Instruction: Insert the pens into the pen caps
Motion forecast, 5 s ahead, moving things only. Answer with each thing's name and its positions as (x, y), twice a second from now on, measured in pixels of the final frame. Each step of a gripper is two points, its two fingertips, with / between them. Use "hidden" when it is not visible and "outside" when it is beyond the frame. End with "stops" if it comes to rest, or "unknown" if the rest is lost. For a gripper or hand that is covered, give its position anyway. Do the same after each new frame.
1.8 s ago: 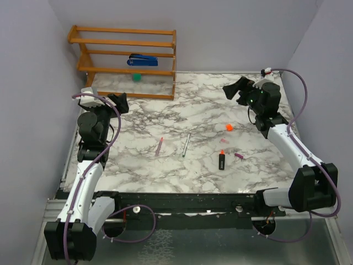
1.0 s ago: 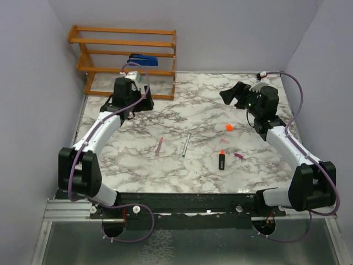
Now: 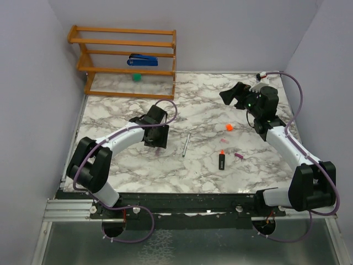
pink pen with orange tip: (159, 146) hidden (171, 126) (183, 119) (194, 115) (194, 116) (194, 114) (197, 114) stops
robot's left gripper: (156, 146)/(166, 147) (157, 151)/(162, 152) (162, 148)/(162, 148) (185, 120)/(185, 120) (194, 123)/(194, 123) (194, 123)/(194, 123) (193, 121)/(193, 121) (197, 122)/(197, 122) (198, 121)/(198, 121) (196, 120)/(201, 123) (197, 121)/(202, 125)
robot's right gripper: (222, 92)/(236, 95) (222, 92)/(236, 95) (218, 95)/(231, 97) (200, 101)/(208, 101) (196, 102)/(202, 102) (196, 103)/(203, 101) (198, 104)/(203, 102) (195, 106)/(200, 104) (196, 107)/(198, 106) (195, 108)/(196, 108) (195, 108)/(195, 108)

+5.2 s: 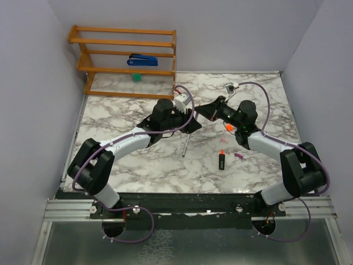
pink pen with orange tip: (197, 115) (196, 114) (188, 118) (180, 122) stops
robot's left gripper: (198, 124)/(202, 126) (199, 126)/(200, 126) (185, 131)/(185, 131) (178, 135)/(178, 135) stops
robot's right gripper: (195, 108)/(195, 107) (191, 109)/(196, 108) (203, 92)/(217, 91) (216, 122)/(228, 122) (216, 123)/(222, 135) (228, 133)/(230, 142) (226, 133)/(228, 141) (225, 136)/(226, 142) (224, 134)/(225, 141) (226, 131)/(228, 140) (224, 131)/(226, 137)

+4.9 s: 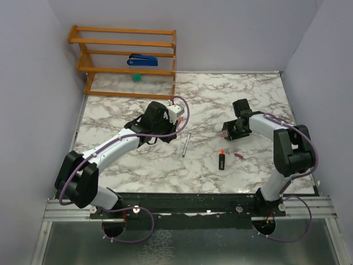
pink pen with orange tip: (178, 124) (178, 124) (178, 124) (178, 124) (178, 124) (179, 125) (187, 115) (192, 109) stops
translucent pink pen cap: (224, 136) (224, 135) (225, 137) (226, 137) (226, 137) hidden hidden hidden hidden hidden (194, 101)
robot's left gripper: (176, 136)/(176, 137) (176, 137)/(176, 137) (176, 137)/(176, 138) (175, 137)/(176, 138) (175, 137)/(176, 137) (175, 138)/(176, 139) (188, 128)/(189, 128) (196, 121)/(197, 121) stops
robot's right gripper: (224, 130)/(226, 137) (224, 134)/(226, 139) (226, 136)/(227, 140) (226, 137)/(227, 140) (226, 137)/(226, 137) (231, 119)/(231, 119) (212, 97)/(212, 97) (197, 94)/(197, 94) (196, 94)/(196, 94) (195, 95)/(195, 95) (195, 98)/(195, 98)

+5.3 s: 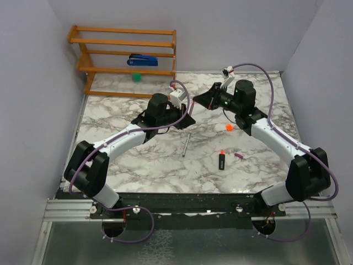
pink pen with orange tip: (191, 110) (189, 113) (185, 112) (181, 112) (179, 111) (177, 109) (175, 106) (173, 105) (172, 104) (166, 96) (152, 65)
translucent pink pen cap: (194, 101) hidden hidden hidden hidden hidden hidden hidden hidden hidden (152, 55)
robot's left gripper: (194, 121)/(195, 121) (192, 123)/(192, 123) (187, 123)/(187, 123) (182, 120)/(183, 121) (180, 118)/(180, 118) (178, 116)/(178, 116) (176, 112)/(177, 113) (174, 110)/(175, 111) (172, 109)/(172, 109) (168, 112)/(168, 112) (154, 59)/(154, 60)
robot's right gripper: (195, 98)/(195, 98) (193, 103)/(193, 103) (188, 104)/(188, 104) (183, 103)/(183, 103) (181, 103)/(181, 103) (179, 102)/(179, 102) (178, 100)/(178, 100) (177, 99)/(177, 99) (175, 99)/(175, 99) (172, 102)/(172, 102) (169, 158)/(169, 158)

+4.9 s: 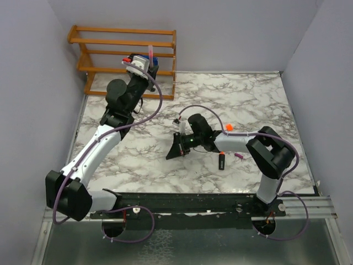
pink pen with orange tip: (151, 61) (157, 84) (162, 103) hidden hidden (154, 140) stops
translucent pink pen cap: (151, 50) (157, 75) (163, 97) hidden hidden hidden hidden hidden hidden hidden hidden
thin white pen: (186, 145) (186, 145) (186, 145) (186, 145) (186, 145) (186, 145) (186, 145) (186, 145) (186, 145) (186, 145) (180, 137)
robot's left gripper: (157, 66)/(158, 66) (152, 83)/(153, 84) (161, 123)/(161, 123) (158, 137)/(159, 137) (155, 145)/(155, 145) (151, 146)/(157, 146) (150, 142)/(159, 143) (153, 134)/(162, 135) (153, 136)/(162, 137) (153, 134)/(162, 135) (159, 130)/(168, 131)
robot's right gripper: (167, 156)/(167, 156) (180, 129)/(183, 128) (194, 109)/(199, 109) (193, 128)/(199, 129) (189, 131)/(195, 133) (188, 132)/(194, 134) (188, 136)/(194, 138) (187, 136)/(193, 137) (185, 139)/(190, 140) (187, 140)/(187, 140) (178, 130)/(179, 130)

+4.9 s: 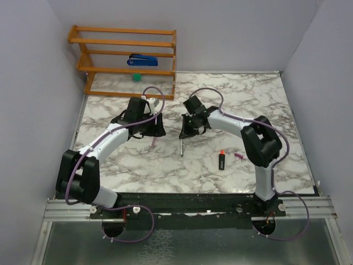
thin white pen: (181, 144) (174, 107) (175, 102) (174, 101) (174, 103) (174, 103) (173, 103) (173, 104) (165, 99) (155, 93) (157, 94)
robot's left gripper: (156, 133)/(165, 134) (167, 120)/(175, 121) (171, 114)/(176, 116) (175, 115)/(179, 116) (177, 114)/(179, 115) (178, 114)/(178, 114) (178, 114)/(178, 114) (178, 116)/(178, 116) (169, 110)/(169, 110) (158, 107)/(158, 107) (158, 109)/(158, 109)
robot's right gripper: (181, 137)/(181, 137) (174, 103)/(174, 103) (176, 96)/(176, 96) (175, 97)/(175, 96) (175, 98)/(175, 98) (174, 99)/(174, 99) (173, 99)/(175, 99) (177, 101)/(183, 100) (213, 100)/(225, 110) (230, 121)/(233, 138) (242, 138)/(241, 157)

